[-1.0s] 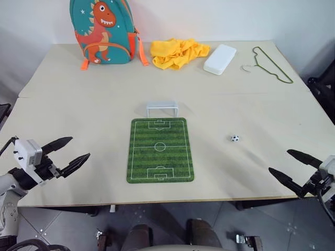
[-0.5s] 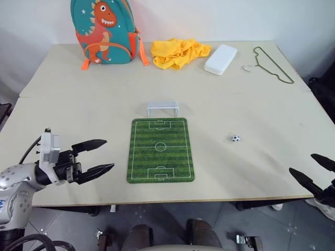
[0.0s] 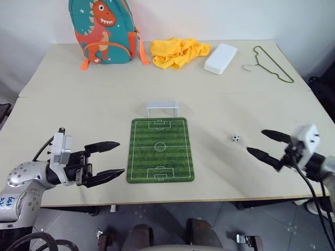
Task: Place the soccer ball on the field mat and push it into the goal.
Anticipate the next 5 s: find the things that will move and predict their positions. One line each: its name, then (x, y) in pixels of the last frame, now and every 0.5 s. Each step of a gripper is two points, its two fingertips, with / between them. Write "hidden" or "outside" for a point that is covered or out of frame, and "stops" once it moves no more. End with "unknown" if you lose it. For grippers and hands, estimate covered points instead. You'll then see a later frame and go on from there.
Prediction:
small black and white soccer ball: (235, 138) (235, 138) (235, 138) (228, 136) (170, 169) (164, 174) (159, 173) (156, 175) stops
left gripper: (120, 144)/(125, 170) (121, 148)/(126, 174) (122, 149)/(127, 176) (122, 150)/(126, 179) (116, 168)/(119, 196) (116, 169)/(120, 198) (116, 170)/(119, 199) (115, 170)/(119, 198) (115, 169)/(119, 197) (115, 169)/(119, 197) (103, 163)/(114, 186)
right gripper: (261, 132)/(247, 149) (241, 127)/(228, 142) (233, 130)/(222, 143) (225, 132)/(222, 138) (165, 165)/(167, 175) (160, 169)/(160, 179) (155, 168)/(156, 178) (152, 164)/(153, 187) (151, 164)/(152, 186) (148, 162)/(149, 185) (193, 147)/(192, 170)

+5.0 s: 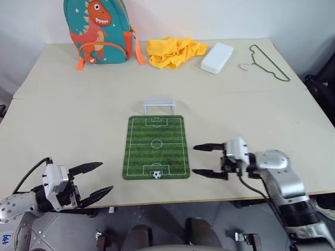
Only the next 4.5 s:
small black and white soccer ball: (156, 175) (156, 175) (156, 175) (156, 175) (156, 175) (155, 167) (151, 146) (148, 126) (161, 110) (169, 104)
left gripper: (103, 163)/(114, 186) (108, 168)/(116, 193) (111, 170)/(117, 198) (109, 169)/(115, 196) (108, 167)/(116, 192) (108, 165)/(116, 190) (107, 166)/(115, 190) (106, 167)/(114, 191) (102, 158)/(114, 180) (98, 154)/(112, 174)
right gripper: (193, 147)/(192, 170) (199, 180)/(200, 187) (165, 188)/(165, 193) (151, 178)/(151, 181) (153, 142)/(153, 144) (155, 132)/(155, 135) (155, 135)/(155, 138) (155, 138)/(155, 141) (160, 144)/(160, 146) (173, 148)/(173, 150)

